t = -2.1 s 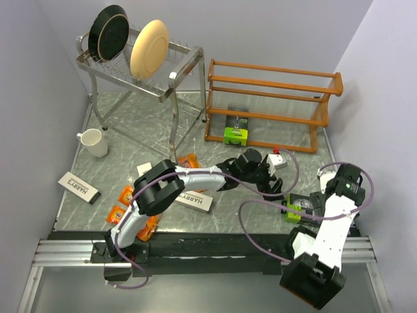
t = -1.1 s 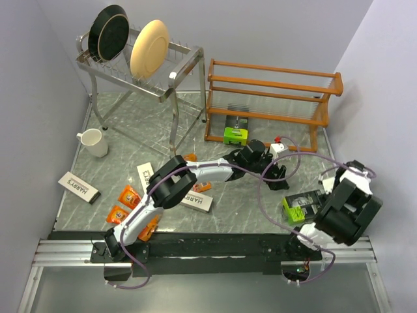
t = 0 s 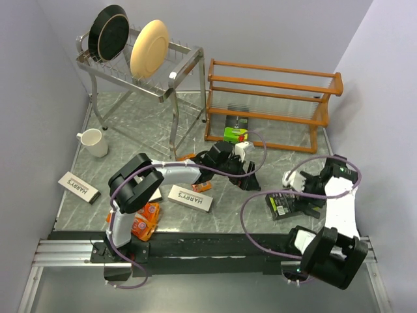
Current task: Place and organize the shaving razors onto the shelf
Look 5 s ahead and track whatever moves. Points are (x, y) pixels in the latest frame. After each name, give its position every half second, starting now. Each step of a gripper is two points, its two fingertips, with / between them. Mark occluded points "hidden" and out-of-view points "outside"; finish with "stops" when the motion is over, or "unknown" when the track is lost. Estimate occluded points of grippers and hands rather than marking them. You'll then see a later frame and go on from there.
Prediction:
green and black razor box: (293, 205) (292, 193) (284, 181) (280, 177) (279, 181) (275, 187) (274, 187) (272, 186) (272, 185) (268, 184) (263, 188)
robot's left gripper: (249, 180)/(260, 189) (249, 180)/(260, 190) (238, 185)/(250, 194) (234, 189)/(247, 197) (249, 195)/(250, 195) (259, 199)/(259, 199) (262, 199)/(262, 199) (245, 189)/(246, 188) (250, 189)/(253, 189) (256, 186)/(258, 186) (251, 181)/(255, 180)
robot's right gripper: (306, 214)/(310, 193) (307, 205)/(306, 187) (292, 186)/(292, 186) (279, 177)/(285, 157) (288, 165)/(295, 157) (284, 185)/(289, 179) (274, 179)/(276, 173) (272, 186)/(281, 176) (273, 189)/(284, 185) (276, 185)/(281, 182) (247, 188)/(250, 185)

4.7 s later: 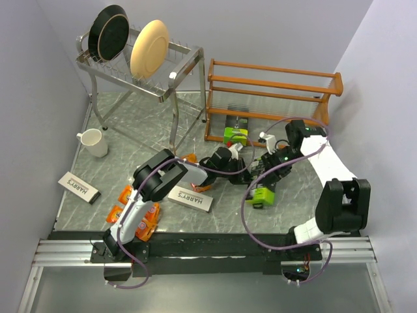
green and black razor box: (263, 183) (263, 192) (263, 192) (263, 192) (263, 192) (276, 177) (277, 162) (283, 156) (280, 151) (278, 150) (281, 153)
robot's left gripper: (254, 183)/(255, 182) (251, 180)/(257, 179) (227, 160)/(241, 162) (244, 174)/(247, 195) (243, 185)/(244, 200) (255, 185)/(260, 190) (260, 171)/(266, 167) (277, 171)/(283, 165) (273, 165)/(279, 157) (272, 164)/(278, 155) (275, 167)/(281, 159)
robot's right gripper: (264, 185)/(268, 181) (244, 183)/(248, 178) (270, 167)/(281, 161) (277, 166)/(291, 161) (277, 169)/(292, 164) (300, 157)/(319, 159) (313, 151)/(330, 160) (301, 161)/(313, 173) (287, 169)/(288, 186) (285, 159)/(283, 175) (281, 155)/(277, 171)

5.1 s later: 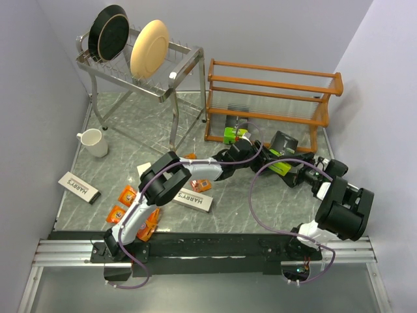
green and black razor box: (282, 153) (281, 150) (288, 142) (284, 137) (282, 135) (286, 138) (290, 143) (284, 133) stops
robot's left gripper: (276, 168)/(281, 160) (273, 167)/(278, 159) (269, 166)/(278, 160) (252, 178)/(259, 187) (245, 184)/(253, 195) (242, 185)/(250, 197) (234, 184)/(243, 196) (232, 185)/(242, 197) (232, 184)/(242, 196) (219, 176)/(230, 190) (171, 151)/(183, 171)
robot's right gripper: (280, 157)/(277, 171) (280, 158)/(278, 168) (289, 149)/(289, 158) (285, 144)/(286, 152) (285, 141)/(284, 149) (290, 143)/(292, 157) (292, 151)/(295, 163) (289, 137)/(290, 145) (288, 137)/(291, 151) (295, 150)/(308, 159) (243, 180)/(253, 159)

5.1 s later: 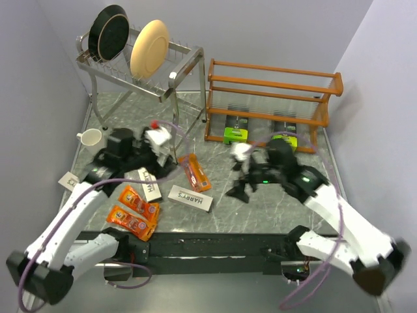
white Harry's razor box: (190, 199) (190, 199) (190, 199) (191, 199) (216, 156) (285, 91) (309, 76) (314, 78) stops
robot's left gripper: (161, 147)/(176, 166) (121, 135)/(145, 143) (114, 136)/(139, 142) (113, 139)/(138, 145) (117, 140)/(141, 146) (127, 132)/(148, 141) (130, 134)/(151, 141) (132, 136)/(152, 142) (123, 138)/(145, 144) (88, 150)/(114, 143) (48, 147)/(76, 130)
robot's right gripper: (226, 192)/(232, 169) (193, 203)/(200, 183) (195, 205)/(202, 185) (198, 207)/(202, 193) (216, 182)/(221, 170) (286, 92)/(300, 90) (306, 81)/(322, 81) (307, 80)/(325, 81) (285, 84)/(312, 79) (167, 165)/(181, 146) (138, 196)/(156, 182)

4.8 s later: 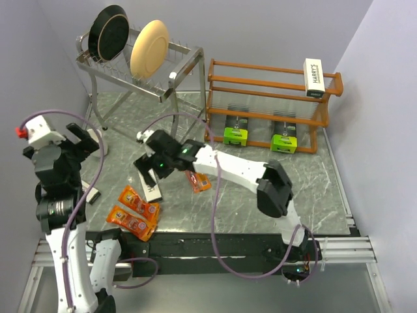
white Harry's razor box: (149, 182) (149, 182) (149, 182) (149, 182) (177, 157) (253, 74) (276, 62) (278, 64) (277, 67) stops
robot's left gripper: (58, 146)/(85, 131) (49, 147)/(76, 130) (58, 149)/(83, 132) (62, 148)/(86, 132) (68, 144)/(91, 129) (75, 132)/(96, 117) (73, 130)/(92, 114) (73, 132)/(92, 116) (74, 133)/(93, 117) (70, 150)/(91, 135) (63, 187)/(84, 171)
robot's right gripper: (146, 183)/(163, 169) (142, 199)/(160, 187) (149, 197)/(165, 186) (153, 194)/(162, 186) (171, 174)/(180, 164) (251, 87)/(267, 83) (269, 78)/(283, 77) (273, 78)/(286, 78) (268, 78)/(282, 78) (266, 78)/(290, 79) (266, 87)/(292, 84)

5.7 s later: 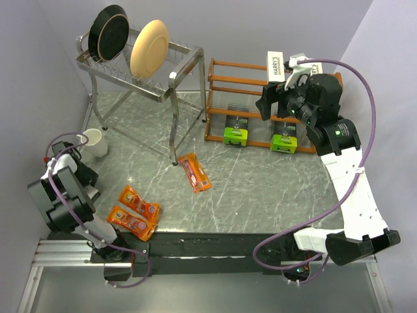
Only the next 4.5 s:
white Harry's razor box: (79, 187) (88, 177) (124, 164) (187, 172) (219, 172) (228, 170) (228, 170) (228, 168) (227, 165) (226, 162)
robot's left gripper: (75, 202)/(91, 186) (82, 195)/(90, 188) (120, 162)/(131, 158) (181, 182)/(190, 185) (218, 175)/(230, 175) (201, 161)/(221, 165) (164, 151)/(186, 154) (158, 149)/(180, 150) stops
robot's right gripper: (257, 102)/(282, 93) (258, 105)/(282, 98) (265, 110)/(291, 106) (276, 126)/(302, 125) (274, 138)/(298, 137) (234, 161)/(256, 159) (210, 177)/(231, 180) (211, 171)/(231, 176) (216, 172)/(234, 177) (221, 175)/(232, 176)

